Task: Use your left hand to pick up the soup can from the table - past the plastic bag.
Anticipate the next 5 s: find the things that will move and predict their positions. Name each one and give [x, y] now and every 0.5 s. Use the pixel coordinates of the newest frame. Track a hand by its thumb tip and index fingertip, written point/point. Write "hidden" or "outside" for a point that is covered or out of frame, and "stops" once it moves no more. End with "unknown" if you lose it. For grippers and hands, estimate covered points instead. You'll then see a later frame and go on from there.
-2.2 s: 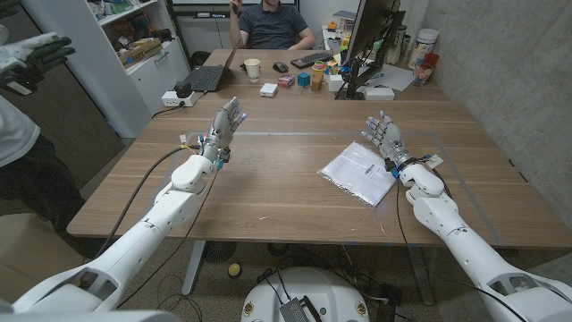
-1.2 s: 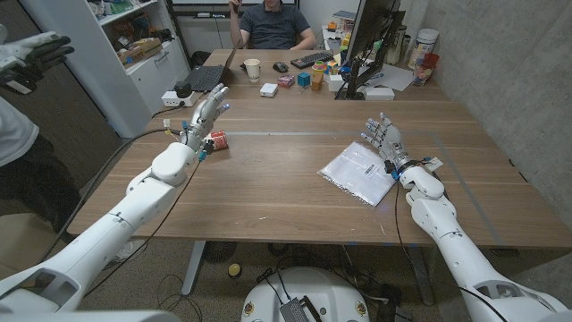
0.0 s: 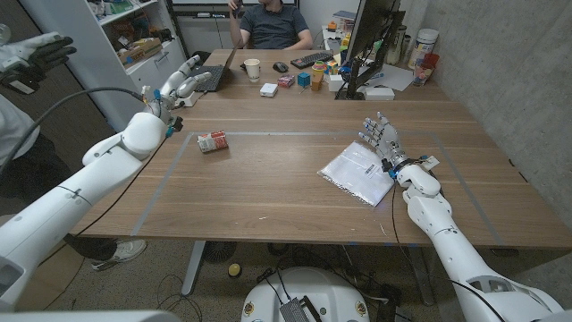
left robot hand: [210, 75]/[198, 57] [208, 64]/[198, 43] [207, 56]/[198, 31] [202, 50]/[194, 21] [197, 55]/[188, 21] [196, 66]/[188, 32] [198, 74]/[190, 41] [202, 83]/[197, 51] [205, 92]/[203, 62] [205, 101]/[204, 74] [206, 110]/[206, 84]
right robot hand: [379, 113]/[366, 119] [379, 113]/[367, 119] [381, 115]/[368, 121] [383, 115]/[370, 122] [385, 114]/[372, 121] [387, 112]/[374, 118] [387, 109]/[373, 115] [383, 106]/[370, 113] [380, 104]/[368, 110] [378, 100]/[365, 106] [375, 98]/[361, 104]
gloved human hand: [58, 35]/[72, 40] [57, 37]/[72, 42] [57, 39]/[72, 43] [54, 38]/[69, 43] [50, 35]/[65, 39] [44, 30]/[58, 35] [37, 24]/[52, 29] [30, 17]/[45, 22] [22, 9]/[37, 15] [17, 5]/[33, 11] [18, 4]/[34, 10]
bare human hand on the right: [288, 47]/[283, 49] [288, 47]/[283, 49] [288, 47]/[283, 49] [287, 47]/[283, 49] [287, 47]/[282, 49] [287, 47]/[282, 49] [284, 47]/[279, 49] [276, 46]/[272, 48] [281, 46]/[277, 49] [291, 47]/[287, 50] [291, 47]/[288, 50]

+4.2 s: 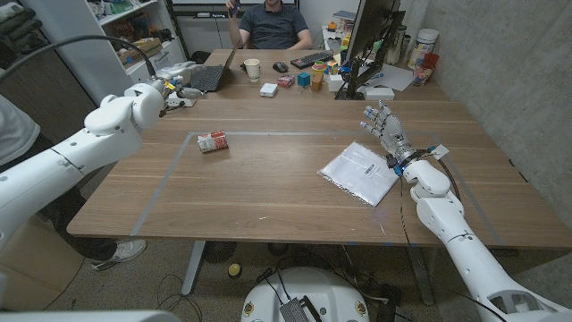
left robot hand: [205, 95]/[203, 67] [205, 106]/[205, 80] [207, 114]/[207, 88] [209, 122]/[209, 96] [211, 128]/[212, 104] [214, 133]/[216, 110] [216, 138]/[220, 116] [216, 143]/[220, 123] [217, 148]/[219, 128] [219, 150]/[220, 131] [220, 150]/[219, 132]
right robot hand: [380, 102]/[367, 108] [376, 98]/[363, 105] [373, 98]/[360, 104] [370, 97]/[357, 104] stops

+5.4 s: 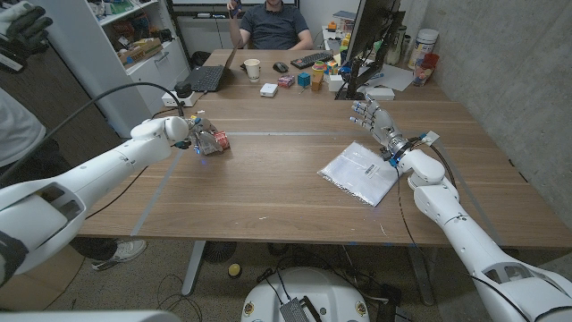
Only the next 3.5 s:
red and white soup can: [214, 142] [217, 142] [219, 138] [220, 133] [218, 127] [214, 118] [210, 108] [208, 103]
left robot hand: [222, 150]/[219, 133] [223, 150]/[221, 133] [224, 146]/[222, 130] [224, 140]/[223, 125] [223, 134]/[221, 119] [218, 125]/[216, 110] [214, 116]/[212, 100] [213, 110]/[210, 95]
gloved human hand: [28, 4]/[45, 11] [26, 4]/[43, 11] [23, 4]/[40, 11] [20, 4]/[37, 11] [19, 4]/[36, 10] [18, 4]/[35, 10] [17, 4]/[33, 10] [7, 4]/[19, 9]

